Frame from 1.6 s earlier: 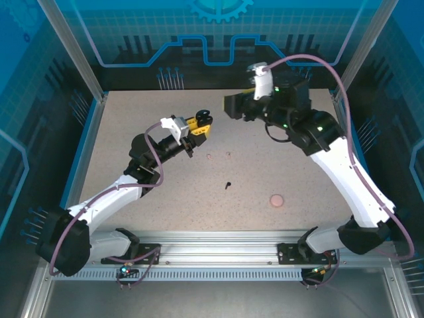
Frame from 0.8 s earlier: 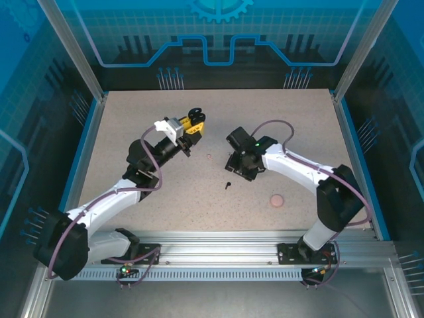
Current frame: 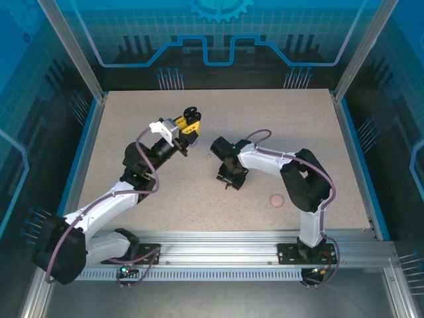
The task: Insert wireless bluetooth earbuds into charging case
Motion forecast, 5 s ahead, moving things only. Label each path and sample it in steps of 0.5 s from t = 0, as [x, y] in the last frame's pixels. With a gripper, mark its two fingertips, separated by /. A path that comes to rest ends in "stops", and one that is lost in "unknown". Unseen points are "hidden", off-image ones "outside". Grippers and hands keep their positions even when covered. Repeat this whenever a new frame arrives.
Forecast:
black charging case: [192, 115] [192, 115] [191, 115] [193, 116] [195, 120] [199, 122] [202, 123] stops
black earbud: [228, 185] [229, 186] [229, 187] [229, 174] hidden hidden [210, 116] [206, 120] [205, 123] [205, 123] hidden
robot's left gripper: [194, 116]/[198, 120] [193, 116]/[197, 120] [193, 116]/[197, 119] [194, 117]/[198, 120] [196, 121]/[200, 124] [201, 126]/[204, 130] [204, 124]/[207, 128] stops
robot's right gripper: [226, 180]/[235, 186] [228, 183]/[234, 187] [230, 184]/[234, 187] [230, 177]/[232, 178] [231, 130]/[234, 130] [224, 99]/[227, 99] [213, 105]/[215, 104] [210, 112]/[212, 110] [208, 117]/[210, 116] stops

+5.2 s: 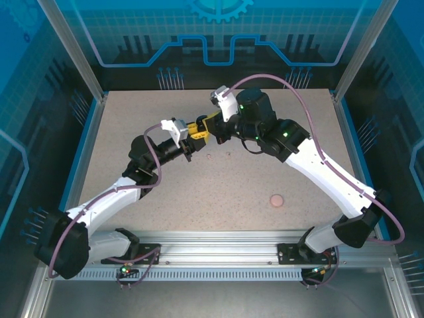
black charging case: [205, 123] [208, 123] [211, 124] [215, 124] [217, 125] [217, 128] [206, 139] [195, 150] [184, 161] stops
robot's left gripper: [206, 125]/[209, 129] [206, 125]/[209, 129] [208, 126]/[211, 130] [217, 125]/[219, 130] [218, 126]/[220, 131] [218, 127]/[221, 131] [214, 128]/[217, 131] [194, 144]/[198, 144] [183, 161]/[187, 160] [170, 163]/[183, 154] [153, 160]/[170, 150]
robot's right gripper: [207, 119]/[209, 119] [206, 117]/[219, 112] [223, 93]/[238, 92] [211, 104]/[215, 104] [219, 111]/[222, 111] [221, 117]/[224, 117] [250, 110]/[262, 114] [250, 142]/[262, 147] [252, 146]/[265, 151] [257, 149]/[270, 154] [264, 154]/[282, 161]

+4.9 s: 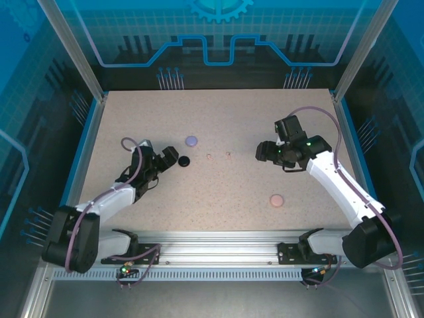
pink charging case: [277, 201] [277, 201] [277, 201] [277, 201] [277, 201] [275, 201] [263, 186] [242, 162] [232, 155] [226, 151] [221, 150]
robot's left gripper: [156, 161]/[173, 150] [147, 158]/[164, 147] [147, 159]/[165, 147] [150, 149]/[167, 137] [154, 147]/[171, 136] [156, 146]/[173, 135] [164, 147]/[179, 136] [191, 155]/[206, 148] [203, 157]/[216, 153] [211, 157]/[219, 154] [213, 152]/[221, 150]
robot's right gripper: [263, 153]/[280, 158] [272, 174]/[292, 182] [274, 190]/[292, 199] [270, 195]/[288, 201] [271, 196]/[285, 200] [272, 197]/[283, 201] [260, 183]/[269, 186] [237, 156]/[245, 161] [231, 151]/[237, 158] [222, 142]/[227, 151] [220, 144]/[225, 152]

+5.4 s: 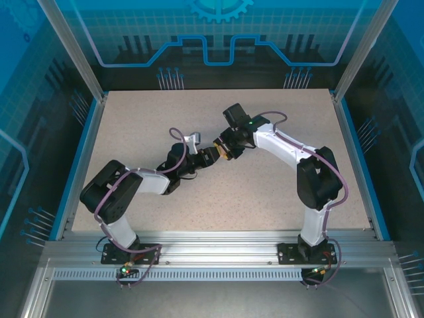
robot's left gripper: [215, 151]/[221, 149] [217, 149]/[220, 149] [217, 150]/[220, 150] [219, 142]/[221, 142] stops
robot's right gripper: [219, 146]/[224, 154] [219, 145]/[224, 153] [223, 131]/[233, 144] [236, 137]/[248, 142] [228, 143]/[237, 144] [232, 141]/[239, 143] [233, 139]/[240, 141] [229, 141]/[235, 142] [228, 144]/[233, 145] [228, 143]/[232, 143] [227, 143]/[229, 143]

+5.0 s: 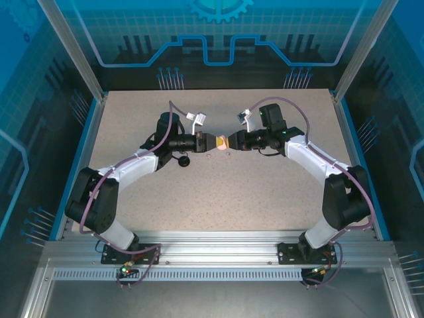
pink charging case: [222, 142] [222, 142] [224, 139] [224, 135] [223, 134] [221, 133] [220, 133] [220, 133] [214, 133] [205, 132] [190, 124]
robot's left gripper: [221, 141]/[222, 141] [221, 141]/[222, 141] [220, 139]/[225, 139] [210, 131]/[220, 133] [213, 130]/[220, 133] [217, 134]/[221, 135] [218, 137]/[221, 138] [219, 137]/[220, 138] [219, 138]/[220, 138] [209, 137]/[210, 138] [187, 125]/[190, 127]
robot's right gripper: [227, 143]/[229, 143] [228, 143]/[228, 143] [229, 141]/[229, 141] [235, 130]/[235, 130] [237, 131]/[238, 131] [229, 130]/[229, 130] [227, 130]/[227, 130] [227, 130]/[227, 130] [228, 128]/[233, 125] [238, 115]/[250, 114] [228, 132]/[240, 133]

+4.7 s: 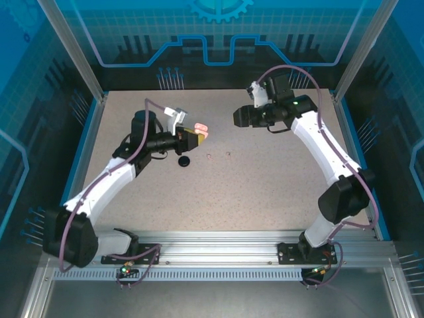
pink charging case: [201, 131] [183, 119] [182, 112] [181, 105] [180, 101] [180, 99] [180, 99] [180, 99] [180, 99] [187, 100] [205, 106]
pink earbud: [209, 156] [209, 156] [209, 156] [209, 156] [209, 156] [209, 156] [209, 157] [209, 157] [211, 152] [218, 132] hidden
robot's left gripper: [200, 134]/[203, 136] [183, 121]/[186, 123] [183, 110]/[187, 113] [182, 105]/[187, 108] [180, 101]/[185, 104] [180, 100]/[185, 103] [180, 100]/[185, 103] [180, 100]/[185, 103] [180, 100]/[185, 103] [186, 100]/[190, 103] [204, 107]/[208, 111]
robot's right gripper: [236, 119]/[248, 121] [223, 138]/[235, 140] [213, 141]/[225, 141] [216, 137]/[228, 138] [209, 149]/[218, 149] [207, 153]/[215, 152] [207, 154]/[214, 154] [207, 155]/[211, 155] [208, 155]/[210, 155] [223, 114]/[224, 115] [241, 84]/[244, 85]

